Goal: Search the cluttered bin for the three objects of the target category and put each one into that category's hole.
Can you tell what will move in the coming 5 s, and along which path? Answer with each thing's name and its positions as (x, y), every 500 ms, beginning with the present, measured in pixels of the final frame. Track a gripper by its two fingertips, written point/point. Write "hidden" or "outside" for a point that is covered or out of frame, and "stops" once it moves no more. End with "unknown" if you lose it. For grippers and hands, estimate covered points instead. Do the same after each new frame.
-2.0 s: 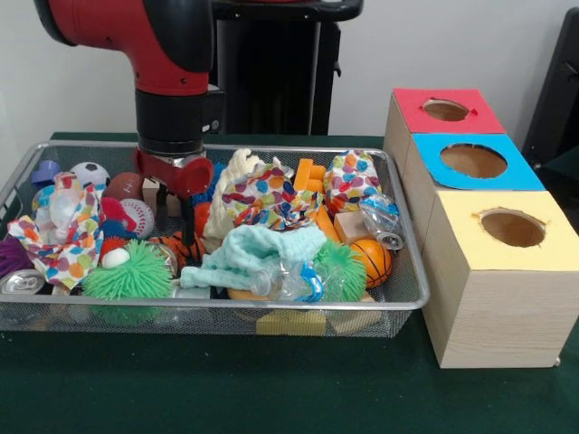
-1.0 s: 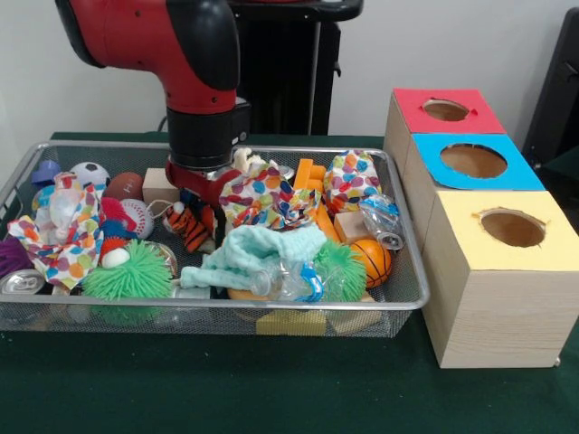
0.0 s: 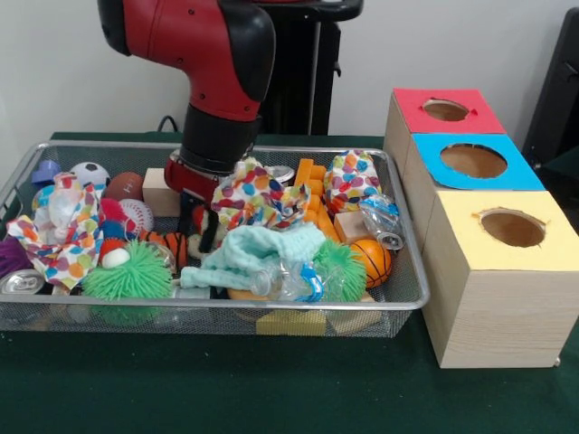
orange striped plush tiger: (166, 248) (151, 240) (140, 230) (135, 230) (133, 231) (132, 232) (159, 254) (158, 255) (155, 251) (149, 217) (158, 179)
green spiky ball with eyes: (128, 278) (126, 280) (125, 280) (122, 281) (121, 281) (120, 280) (109, 275) (106, 275) (106, 276) (112, 281) (115, 283)
white baseball: (133, 219) (135, 220) (127, 218) (106, 192) (102, 193) (100, 197) (120, 203) (136, 216) (136, 216) (139, 214) (141, 212)
crumpled polka-dot paper: (258, 197) (241, 209) stops
cream knitted cloth: (224, 208) (210, 213) (205, 215) (199, 218) (197, 219) (197, 219) (204, 222) (202, 226) (199, 226) (194, 226) (192, 226)
gripper: (205, 249)/(181, 238) (166, 244)/(166, 244) (144, 247)/(144, 247) (145, 251)/(120, 235) (136, 252)/(112, 237) (135, 257)/(113, 243) (157, 270)/(131, 258) (168, 282)/(142, 274) (149, 275)/(149, 275) (147, 260)/(147, 260) (152, 199)/(152, 199)

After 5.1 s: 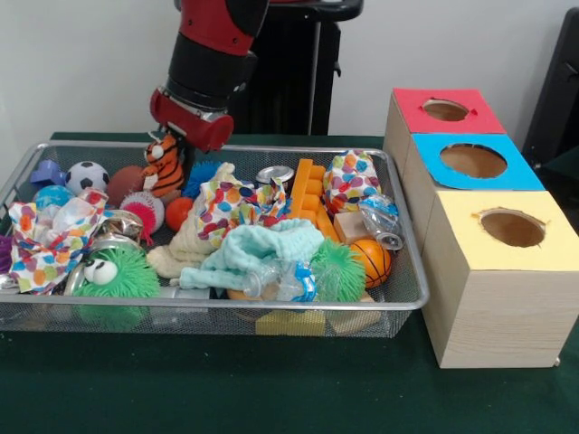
orange striped plush tiger: (164, 166) (203, 158) (251, 142) (299, 125) (332, 111) (364, 95) (392, 78) (415, 71) (418, 78) (415, 72) (429, 48)
gripper: (171, 180)/(171, 180) (211, 173)/(211, 173) (260, 157)/(260, 157) (309, 137)/(309, 137) (349, 126)/(349, 126) (371, 104)/(371, 104) (401, 84)/(401, 84) (433, 81)/(433, 81) (422, 100)/(422, 99) (425, 93)/(425, 93) (438, 49)/(438, 49)

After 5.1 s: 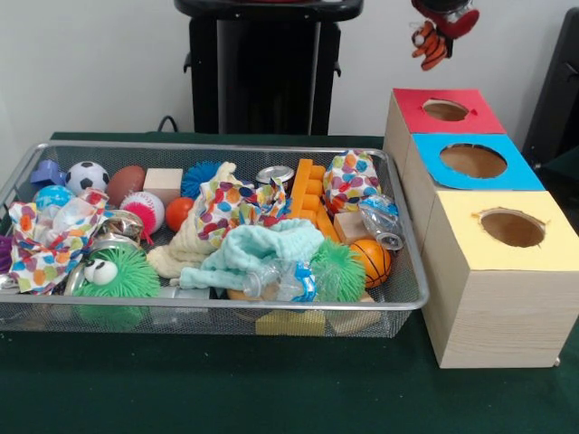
orange striped plush tiger: (431, 45) (435, 14) (429, 25) (408, 49) (391, 69) (389, 75) (410, 78) (440, 80) (451, 96) (451, 105) (451, 103)
gripper: (438, 50)/(438, 50) (445, 18)/(444, 18) (440, 32)/(440, 32) (418, 63)/(417, 62) (408, 79)/(408, 79) (403, 88)/(403, 88) (428, 90)/(428, 90) (457, 90)/(457, 90) (476, 107)/(476, 107) (468, 119)/(468, 119) (469, 117)/(469, 117)

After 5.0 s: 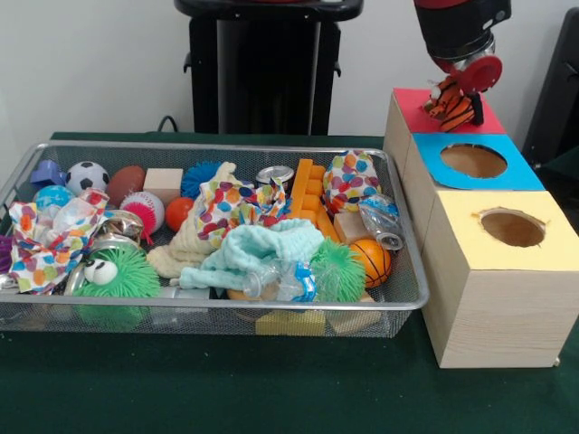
orange striped plush tiger: (451, 103) (473, 65) (506, 30) (512, 34) (493, 53) (476, 64) (467, 68) (459, 72) (454, 72) (442, 74) (431, 77)
gripper: (470, 117)/(470, 117) (485, 81)/(485, 81) (528, 23)/(528, 23) (528, 39)/(528, 39) (502, 69)/(502, 69) (492, 69)/(492, 69) (476, 79)/(476, 79) (467, 85)/(467, 85) (464, 85)/(464, 85) (450, 79)/(450, 79) (437, 92)/(437, 92)

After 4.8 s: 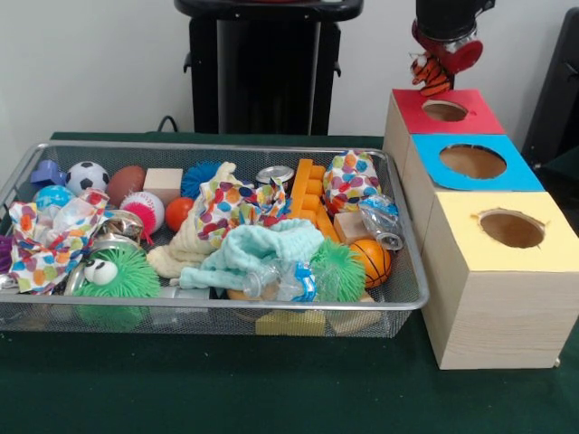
gripper: (441, 88)/(441, 88) (436, 98)/(436, 98) (436, 100)/(436, 100) (440, 89)/(440, 89) (437, 81)/(437, 81) (443, 96)/(443, 96) (455, 108)/(455, 108) (484, 110)/(484, 110) (506, 100)/(506, 100) (521, 96)/(521, 96) (530, 93)/(530, 93)

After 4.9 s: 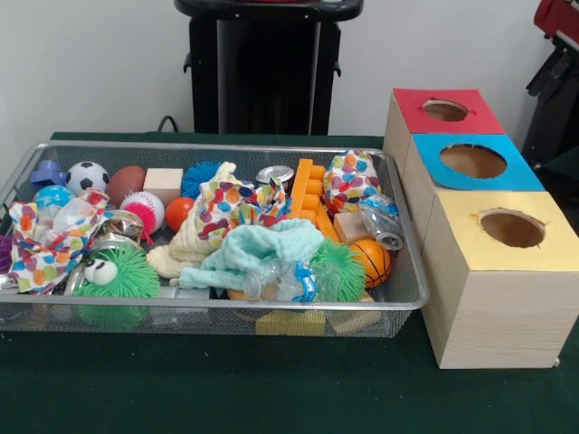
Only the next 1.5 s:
gripper: (530, 93)/(530, 93) (522, 92)/(522, 92) (465, 147)/(465, 147) (403, 180)/(403, 180)

